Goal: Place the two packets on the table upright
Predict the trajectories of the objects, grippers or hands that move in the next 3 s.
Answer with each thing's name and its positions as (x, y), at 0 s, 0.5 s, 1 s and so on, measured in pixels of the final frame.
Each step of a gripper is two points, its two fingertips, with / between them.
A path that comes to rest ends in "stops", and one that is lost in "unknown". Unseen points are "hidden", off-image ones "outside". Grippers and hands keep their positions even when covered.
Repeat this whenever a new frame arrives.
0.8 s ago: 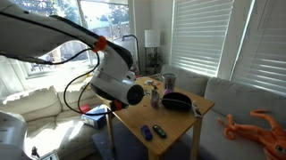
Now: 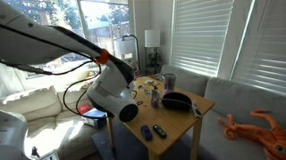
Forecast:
gripper: (112, 85)/(108, 86) (115, 86)/(106, 87) (119, 86)/(104, 88) (123, 83)/(107, 84) (123, 81)/(105, 79) (119, 85)/(99, 81) (122, 82)/(101, 80)

